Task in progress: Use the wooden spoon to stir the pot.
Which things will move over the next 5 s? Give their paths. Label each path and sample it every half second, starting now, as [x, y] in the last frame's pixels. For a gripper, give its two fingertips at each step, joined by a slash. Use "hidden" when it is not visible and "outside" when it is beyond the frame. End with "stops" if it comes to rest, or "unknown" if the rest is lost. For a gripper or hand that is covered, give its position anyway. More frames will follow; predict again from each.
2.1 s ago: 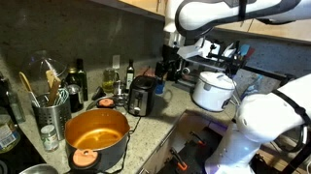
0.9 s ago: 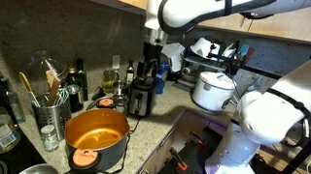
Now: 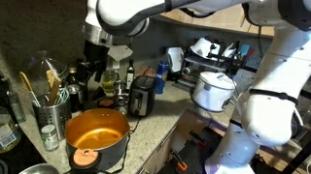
dark wooden spoon: [52, 104] [52, 104] [52, 104] [52, 104] [52, 102] [52, 100] [52, 98] [54, 89] [58, 77] [68, 72] [97, 92]
gripper: [96, 81]/[84, 89] [72, 77]/[55, 85] [61, 77]/[42, 85] [62, 81]/[52, 86] [62, 84]/[60, 85] [63, 82]/[60, 83] [62, 72]/[60, 73] [67, 59]/[64, 60] [77, 53]/[74, 53] [90, 41]/[87, 42] [116, 56]/[114, 56]

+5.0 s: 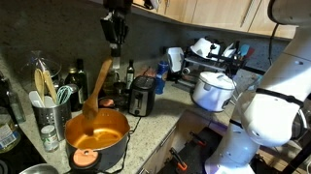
dark wooden spoon: [97, 92] [108, 115] [100, 118] [91, 119] [94, 118] [108, 114] [110, 112] [97, 113] [97, 119] [111, 117] [105, 110]
gripper: [116, 56]/[114, 56] [123, 80]/[122, 80] [124, 88]/[123, 88] [101, 89]/[100, 90] [104, 91]/[102, 92] [118, 88]/[116, 89] [115, 84]/[114, 85] [101, 84]/[99, 85] [101, 88]/[100, 89] [115, 89]/[114, 90] [108, 85]/[107, 86]

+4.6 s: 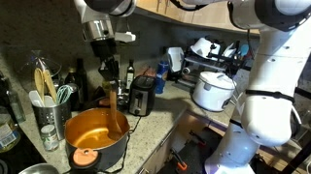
dark wooden spoon: [114, 116] [102, 109] [97, 114] [94, 117] [93, 111] [89, 98] [79, 84] [70, 77] [61, 73] [53, 71] [53, 78]
gripper: [116, 88]/[115, 89] [105, 85]/[104, 86] [101, 86]/[99, 87] [101, 87]/[100, 88] [101, 81]/[99, 82] [99, 68]/[98, 69] [90, 50]/[88, 50] [83, 44]/[82, 44] [74, 38]/[72, 38] [68, 35]/[66, 35] [66, 47]/[64, 48]

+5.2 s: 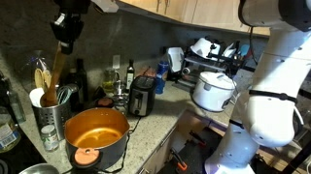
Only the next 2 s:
dark wooden spoon: [53, 82] [53, 89] [53, 95] [52, 101] [51, 105]
gripper: [67, 51]/[65, 52] [70, 67]/[69, 69] [73, 76]/[72, 77] [76, 80]/[72, 84] [81, 78]/[70, 87]

